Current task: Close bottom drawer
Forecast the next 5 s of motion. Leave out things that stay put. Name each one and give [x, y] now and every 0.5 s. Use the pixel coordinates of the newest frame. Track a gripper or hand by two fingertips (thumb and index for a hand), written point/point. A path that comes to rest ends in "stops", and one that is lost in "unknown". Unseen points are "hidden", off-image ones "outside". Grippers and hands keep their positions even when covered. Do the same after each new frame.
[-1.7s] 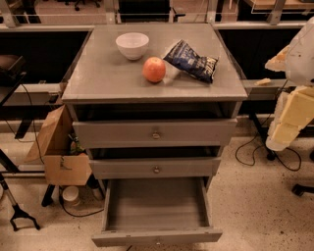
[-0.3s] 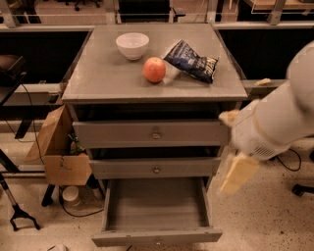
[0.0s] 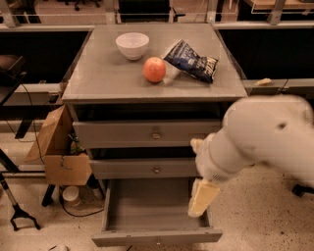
robot gripper with yellow fingers: [192, 142]/[193, 214] [169, 176]/[174, 241] [164, 190]/[168, 249] [167, 195]/[169, 249] [174, 206]/[172, 249] [181, 221]/[177, 249] [187, 241]/[184, 249] [184, 249]/[183, 249] [181, 247]/[180, 249] [179, 244]/[179, 248] [178, 240]/[177, 247]

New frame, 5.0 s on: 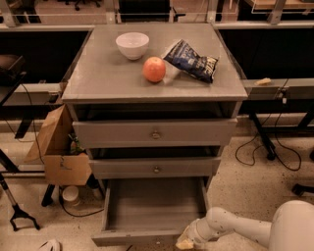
grey bottom drawer: [157, 211] [157, 209] [156, 208] [156, 208] [156, 207] [156, 207] [156, 207] [156, 205] [156, 201] stops
robot gripper with yellow fingers: [178, 240]/[177, 247] [180, 235]/[179, 249] [180, 234]/[178, 249] [178, 233]/[176, 249] [177, 233]/[174, 249] [175, 231]/[175, 235] [175, 231]/[174, 236] [177, 226]/[172, 247] [179, 223]/[175, 249] [179, 223]/[174, 246] [176, 223]/[172, 236]

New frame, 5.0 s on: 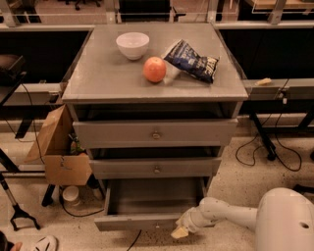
grey bottom drawer: [156, 200] [156, 198] [156, 196] [156, 195] [156, 193] [156, 192] [156, 192] [156, 191] [156, 190] stops
robot gripper with yellow fingers: [176, 223]/[172, 236] [178, 219]/[172, 240] [179, 216]/[172, 243] [178, 213]/[171, 240] [178, 211]/[170, 238] [176, 210]/[169, 232] [173, 210]/[168, 220] [171, 210]/[170, 214] [173, 207]/[169, 217] [174, 205]/[167, 224] [176, 203]/[167, 227]
human hand: [0, 249]/[20, 243] [0, 248]/[23, 238] [0, 245]/[27, 233] [0, 238]/[27, 224] [0, 230]/[27, 215] [1, 220]/[28, 205] [4, 205]/[30, 190] [0, 201]/[32, 185] [0, 203]/[29, 189] [0, 206]/[24, 193] [0, 202]/[17, 191]

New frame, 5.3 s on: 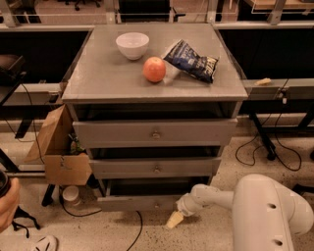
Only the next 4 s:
grey bottom drawer: [156, 188] [156, 188] [156, 188] [156, 186] [156, 184] [156, 182] stops
robot gripper with yellow fingers: [176, 202]/[167, 227] [173, 202]/[166, 220] [163, 200]/[162, 204] [164, 198]/[162, 211] [165, 195]/[163, 217] [166, 193]/[163, 220] [167, 190]/[164, 219] stops
human hand: [0, 192]/[16, 179] [0, 190]/[19, 176] [0, 192]/[26, 176] outside outside outside outside outside outside

